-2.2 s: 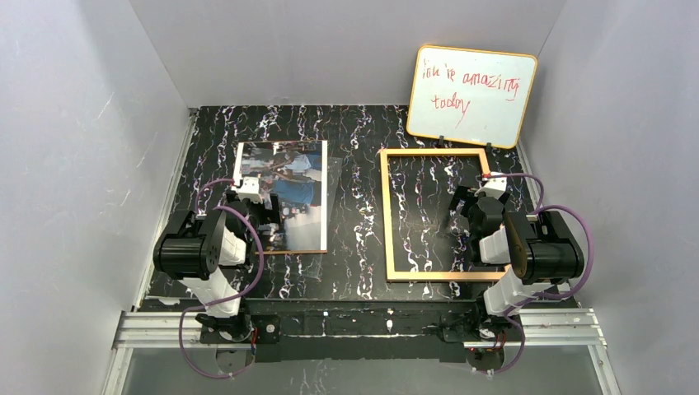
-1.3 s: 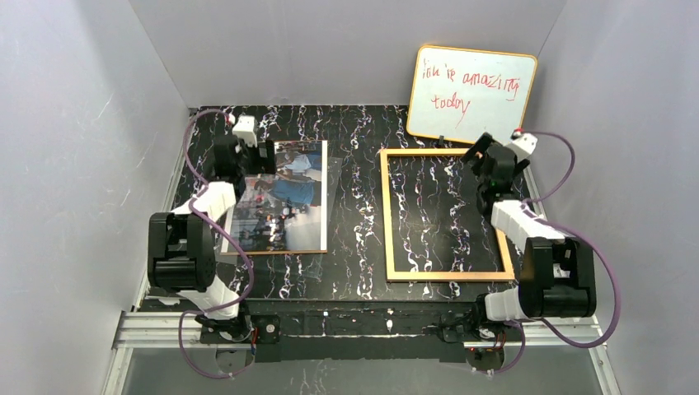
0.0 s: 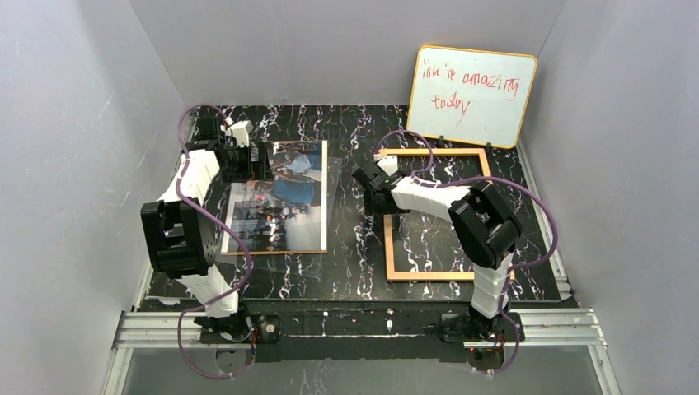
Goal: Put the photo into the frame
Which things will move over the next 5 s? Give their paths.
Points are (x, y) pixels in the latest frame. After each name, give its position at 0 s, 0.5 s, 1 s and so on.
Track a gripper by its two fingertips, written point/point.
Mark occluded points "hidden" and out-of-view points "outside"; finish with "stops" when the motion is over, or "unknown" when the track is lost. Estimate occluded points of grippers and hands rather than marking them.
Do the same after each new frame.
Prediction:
wooden picture frame: (441, 212) (440, 212) (432, 215) (417, 212) (381, 198) (342, 185) (352, 185) (367, 184) (393, 184) (406, 186) (410, 191)
robot's left gripper: (251, 181)/(275, 178) (258, 185)/(282, 184) (267, 185)/(289, 183) (266, 178)/(286, 171) (267, 181)/(282, 168) (260, 179)/(278, 168) (288, 151)/(311, 146) (333, 135)/(360, 136) (344, 139)/(371, 144) (334, 164)/(360, 171) (329, 168)/(355, 177)
robot's right gripper: (377, 210)/(402, 209) (372, 208)/(391, 210) (373, 210)/(381, 211) (364, 213)/(371, 213) (324, 184)/(331, 186) (300, 160)/(306, 164) (336, 144)/(337, 151) (358, 137)/(362, 154) (381, 142)/(398, 151) (410, 152)/(428, 157) (435, 179)/(444, 180)

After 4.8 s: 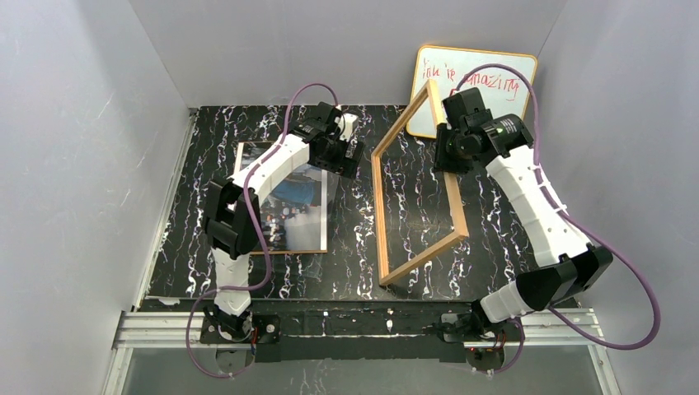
wooden picture frame: (415, 188) (400, 196) (387, 203) (379, 207) (377, 214) (377, 215) (378, 216) (389, 212) (395, 212) stops
robot's left gripper: (331, 170)/(357, 177) (316, 164)/(342, 173) (290, 180)/(315, 190) (283, 190)/(307, 203) (286, 187)/(309, 200) (285, 186)/(309, 199) (292, 187)/(315, 203) (300, 188)/(322, 206) (293, 161)/(317, 175) (195, 190)/(223, 197) (197, 209)/(225, 218)
robot's right gripper: (432, 170)/(442, 171) (435, 194)/(443, 195) (430, 208)/(438, 210) (425, 215)/(435, 216) (425, 231)/(435, 232) (415, 221)/(435, 224) (425, 218)/(445, 221) (439, 211)/(457, 214) (421, 192)/(443, 200) (311, 223)/(334, 227) (306, 251)/(329, 256)

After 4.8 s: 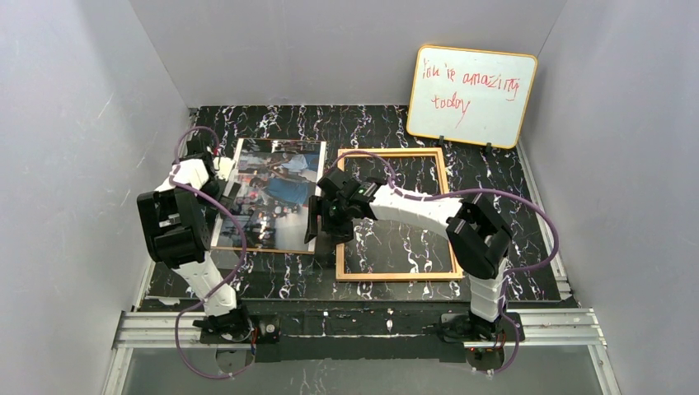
clear plastic sheet: (274, 207) (274, 207) (274, 207) (273, 207) (272, 206) (271, 205) (273, 197) (298, 177) (359, 204) (372, 211) (377, 210)
robot's left gripper: (196, 208)/(224, 217) (197, 210)/(225, 218) (197, 211)/(225, 219) (198, 212)/(226, 220) (199, 213)/(226, 222) (201, 217)/(229, 226) (203, 219)/(229, 228) (197, 181)/(227, 187) (264, 184)/(288, 198) (283, 197)/(305, 215) (284, 194)/(305, 212)
robot's right gripper: (306, 240)/(329, 245) (304, 264)/(326, 269) (296, 262)/(315, 268) (291, 250)/(305, 257) (288, 248)/(300, 255) (297, 250)/(307, 256) (303, 239)/(303, 239) (335, 198)/(335, 198) (405, 235)/(405, 235) (408, 227)/(434, 236) (404, 210)/(426, 220)

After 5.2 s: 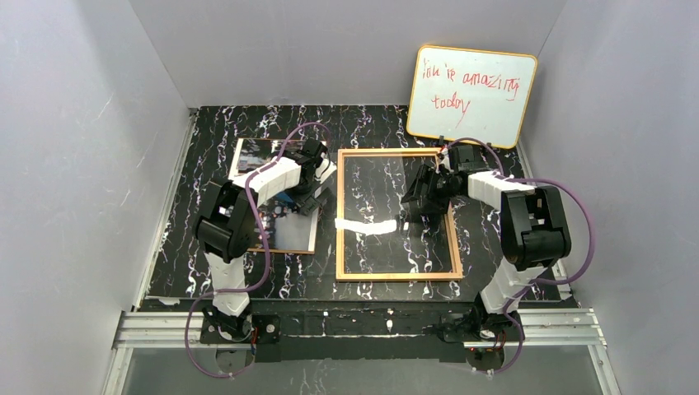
robot's left gripper: (284, 194)/(305, 212) (284, 194)/(305, 213) (284, 194)/(305, 213) (284, 194)/(305, 213) (285, 194)/(305, 213) (285, 194)/(305, 213) (286, 194)/(305, 213) (286, 194)/(306, 213) (302, 184)/(324, 200) (329, 195)/(350, 208) (336, 192)/(349, 200)
robot's right gripper: (402, 201)/(420, 211) (392, 200)/(405, 213) (393, 193)/(403, 206) (396, 181)/(413, 192) (390, 167)/(405, 177) (385, 173)/(393, 184) (390, 180)/(391, 182) (390, 195)/(390, 195) (414, 186)/(414, 186) (427, 188)/(427, 188) (429, 195)/(429, 195)

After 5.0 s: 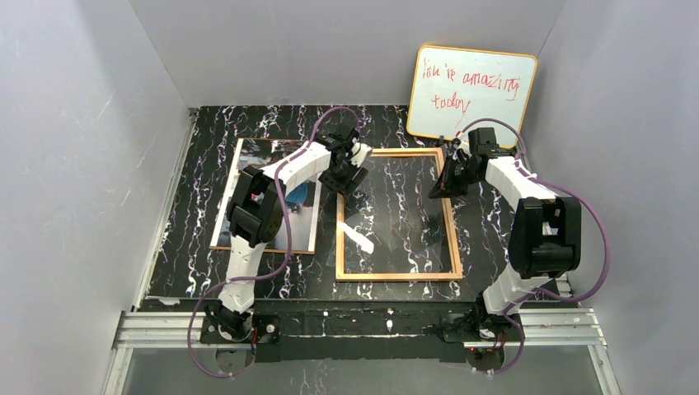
wooden picture frame: (395, 212) (392, 214) (377, 217) (370, 218) stops
clear plastic sheet: (391, 211) (390, 212) (382, 210) (381, 202) (381, 194) (376, 193) (367, 186) (365, 193) (361, 195) (356, 192) (350, 185)
robot's left gripper: (336, 192)/(349, 200) (337, 191)/(343, 194) (330, 188)/(335, 191) (301, 181)/(322, 189) (261, 159)/(285, 161) (257, 185)/(282, 187) (252, 180)/(279, 181) (245, 178)/(271, 178) (247, 188)/(273, 187) stops
robot's right gripper: (429, 195)/(429, 195) (427, 195)/(427, 195) (419, 195)/(419, 195) (412, 186)/(412, 186) (406, 159)/(406, 159) (401, 167)/(401, 167) (385, 145)/(385, 145) (386, 159)/(386, 159) (385, 150)/(385, 150) (371, 150)/(371, 150) (367, 142)/(367, 142)

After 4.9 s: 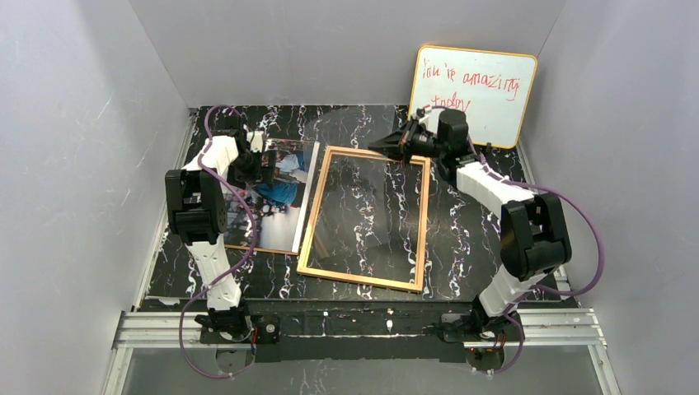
clear plastic sheet: (351, 184) (349, 188) (352, 194) (360, 204) (366, 213) stops
robot's left gripper: (248, 189)/(274, 188) (242, 188)/(268, 185) (232, 188)/(259, 182) (247, 194)/(273, 194) (265, 195)/(290, 200) (266, 195)/(291, 200) (266, 195)/(291, 200) (265, 194)/(291, 200) (265, 194)/(290, 200) (267, 195)/(292, 201) (273, 195)/(298, 203)
robot's right gripper: (368, 145)/(368, 145) (355, 137)/(355, 137) (372, 165)/(372, 165) (386, 189)/(386, 189) (395, 194)/(395, 194) (399, 194)/(399, 194) (400, 194)/(400, 194) (402, 196)/(402, 196) (402, 195)/(402, 195) (401, 188)/(401, 188) (401, 187)/(401, 187)

